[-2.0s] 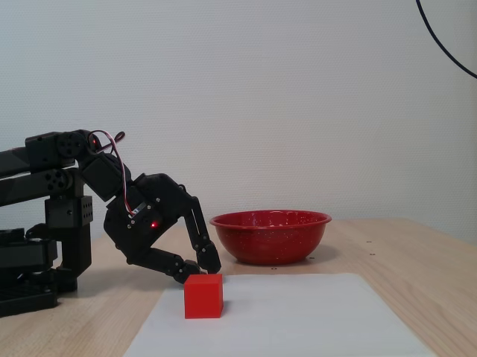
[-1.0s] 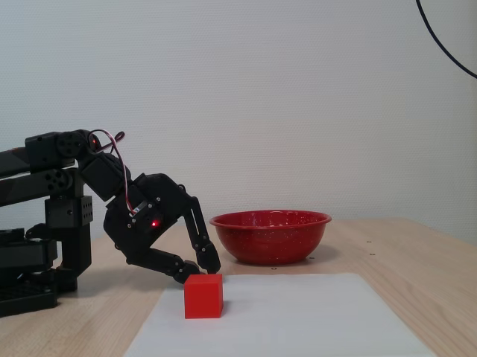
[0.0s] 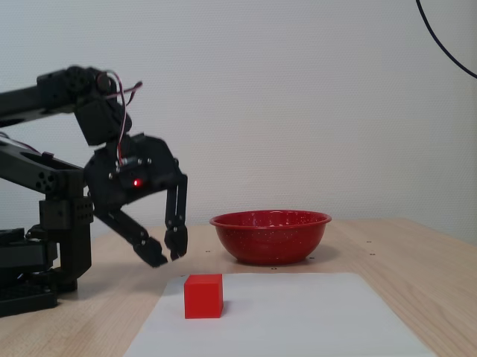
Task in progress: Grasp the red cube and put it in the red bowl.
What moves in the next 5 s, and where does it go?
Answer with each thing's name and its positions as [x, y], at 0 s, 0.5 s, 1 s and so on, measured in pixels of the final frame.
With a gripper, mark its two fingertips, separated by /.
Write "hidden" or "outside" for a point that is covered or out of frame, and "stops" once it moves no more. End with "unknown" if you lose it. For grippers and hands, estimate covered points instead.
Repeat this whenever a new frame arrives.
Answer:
red cube: [203, 296] [203, 296] [203, 296] [203, 296] [203, 296] [203, 296] [203, 296] [203, 296] [203, 290] [220, 259] [249, 210]
black robot gripper: [162, 265]/[175, 260] [148, 257]/[191, 249] [133, 249]/[206, 238] [142, 262]/[233, 250] [154, 284]/[249, 273] [162, 295]/[255, 286] [164, 303]/[254, 294] [166, 311]/[253, 302] [178, 303]/[232, 300] [200, 271]/[242, 267] [230, 224]/[271, 215]

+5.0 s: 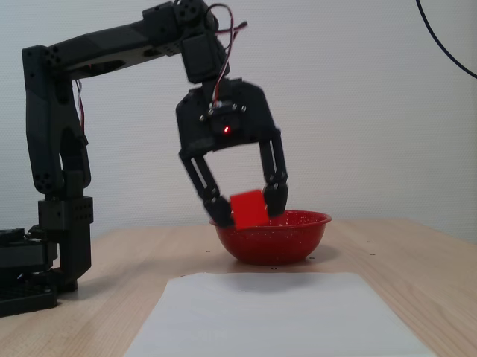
red cube: [249, 210] [250, 198] [252, 190] [257, 199] hidden hidden hidden hidden hidden hidden hidden
black robot gripper: [230, 224]/[271, 215] [235, 212]/[269, 201] [240, 205]/[268, 193] [247, 213]/[271, 202] [248, 210]/[266, 200] [244, 192]/[257, 184] [240, 174]/[248, 169] [242, 204]/[250, 197] [245, 232]/[254, 223] [248, 252]/[256, 241] [225, 271]/[234, 261]

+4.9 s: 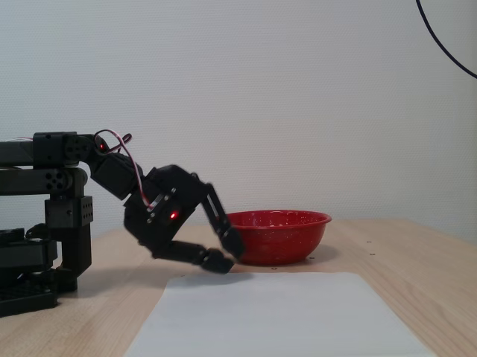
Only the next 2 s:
black robot gripper: [230, 268]/[240, 257] [203, 286]/[210, 278] stops

